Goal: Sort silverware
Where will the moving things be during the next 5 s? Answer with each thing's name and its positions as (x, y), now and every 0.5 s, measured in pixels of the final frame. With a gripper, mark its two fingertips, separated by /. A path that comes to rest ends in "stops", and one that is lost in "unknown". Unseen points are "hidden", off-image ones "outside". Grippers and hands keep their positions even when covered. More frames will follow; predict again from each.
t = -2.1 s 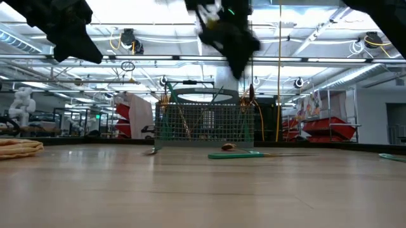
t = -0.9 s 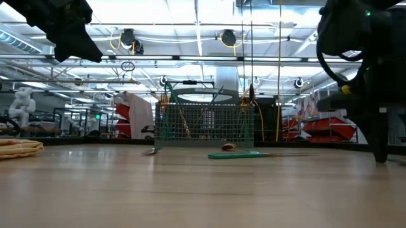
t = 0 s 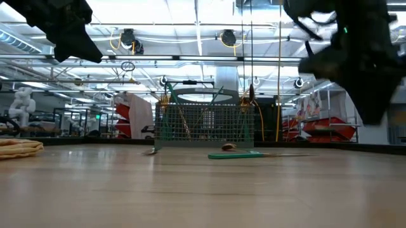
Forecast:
green-handled gold fork: (362, 128) (275, 55) (216, 38) (190, 44) (186, 57) (183, 69) (178, 86) (172, 105) (168, 114) stops
robot's left gripper: (101, 62)/(102, 58) (101, 62)/(102, 58) (101, 63)/(103, 59) (102, 63)/(104, 60) (102, 63)/(104, 60) (105, 60)/(107, 57) (106, 59)/(108, 56) (106, 59)/(108, 56) (106, 59)/(108, 56) (106, 59)/(108, 56) (112, 51)/(114, 48)
robot's right gripper: (376, 129)/(376, 129) (276, 60)/(276, 60) (223, 38)/(223, 38) (194, 43)/(194, 43) (191, 44)/(191, 44) (185, 63)/(185, 63) (182, 80)/(182, 80) (181, 95)/(181, 95) (180, 98)/(176, 96) (186, 74)/(180, 66) (204, 56)/(203, 48)

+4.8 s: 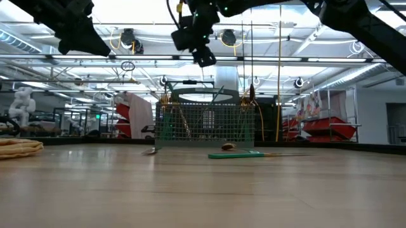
green-handled gold knife: (260, 155) (260, 155) (260, 155) (260, 155) (262, 155) (267, 156) (263, 149) (225, 109) (188, 70) (177, 46) (181, 45)
robot's left gripper: (108, 56)/(110, 53) (118, 36)/(119, 30) (119, 26)/(119, 18) (120, 30)/(120, 22) (119, 32)/(118, 25) (116, 38)/(116, 31) (116, 38)/(116, 32) (114, 41)/(114, 34) stops
robot's right gripper: (195, 61)/(191, 53) (233, 63)/(235, 64) (256, 74)/(246, 79) (244, 123)/(229, 122) (255, 169)/(241, 166) (249, 182)/(248, 182) (237, 161)/(237, 161) (185, 113)/(185, 113) (156, 54)/(156, 54) (169, 28)/(169, 28) (177, 28)/(177, 28)

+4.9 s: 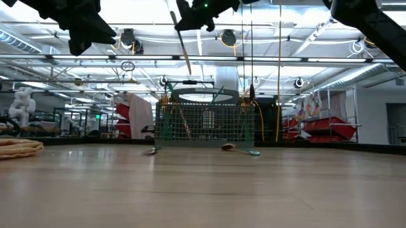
green-handled gold knife: (181, 43) (180, 54) (182, 67) (184, 81) (185, 98) (182, 111) stops
robot's left gripper: (115, 42)/(115, 35) (115, 43)/(115, 37) (114, 45)/(115, 38) (115, 47)/(116, 41) (115, 49)/(117, 44) (115, 51)/(117, 46) (115, 51)/(117, 46) (115, 50)/(117, 45) (115, 48)/(116, 42) stops
robot's right gripper: (176, 27)/(176, 27) (174, 37)/(174, 37) (171, 54)/(171, 54) (180, 64)/(180, 64) (189, 76)/(189, 76) (192, 89)/(192, 89) (191, 42)/(193, 44) (231, 52)/(235, 57) (225, 84)/(232, 87) (230, 113)/(238, 114) (230, 116)/(241, 117)

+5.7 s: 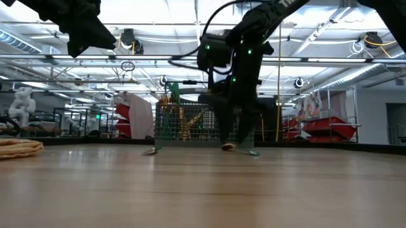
green-handled gold spoon: (240, 149) (241, 149) (231, 144) (213, 136) (194, 116) (183, 85) (183, 51) (188, 24) (207, 27) (219, 42) (232, 59)
robot's left gripper: (114, 47)/(115, 41) (113, 49)/(114, 44) (113, 49)/(114, 44) (113, 49)/(114, 44) (113, 50)/(114, 44) (113, 50)/(114, 44) (114, 51)/(115, 46) (114, 52)/(116, 47) (114, 52)/(116, 48) stops
robot's right gripper: (221, 143)/(235, 144) (231, 162)/(239, 162) (235, 162)/(235, 162) (210, 143)/(210, 143) (182, 115)/(182, 115) (171, 77)/(171, 77) (171, 38)/(171, 38) (183, 20)/(183, 20) (204, 22)/(204, 22) (214, 39)/(214, 39) (231, 56)/(231, 56)

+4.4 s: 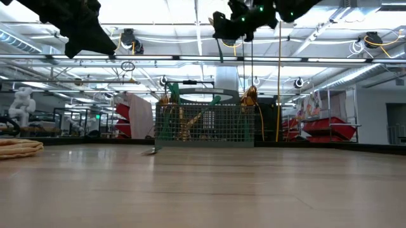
green-handled gold spoon: (216, 39) (229, 55) (244, 76) (246, 87) (245, 95) (243, 109) (242, 112) stops
robot's right gripper: (213, 35)/(213, 35) (226, 52)/(226, 52) (240, 72)/(240, 72) (242, 83)/(242, 83) (239, 89)/(240, 89) (239, 90)/(241, 92) (238, 39)/(241, 45) (198, 28)/(202, 35) (161, 83)/(171, 89) (133, 119)/(141, 123) (148, 135)/(151, 137)

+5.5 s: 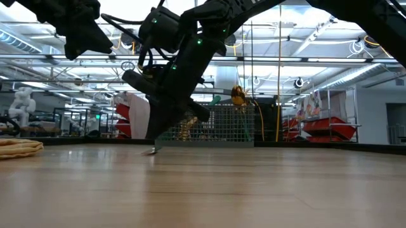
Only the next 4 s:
green-handled gold knife: (152, 151) (155, 149) (166, 150) (208, 152) (225, 153) (225, 153) (225, 153) (226, 153) (203, 142)
robot's left gripper: (111, 52)/(112, 46) (111, 52)/(112, 46) (111, 52)/(112, 46) (111, 52)/(112, 46) (111, 52)/(112, 46) (107, 56)/(108, 51) (104, 59)/(105, 54) stops
robot's right gripper: (147, 136)/(147, 136) (143, 145)/(143, 145) (171, 157)/(171, 157) (226, 147)/(226, 147) (214, 119)/(222, 120) (199, 133)/(215, 134) (204, 159)/(217, 158) (213, 172)/(214, 171) (186, 147)/(186, 147)

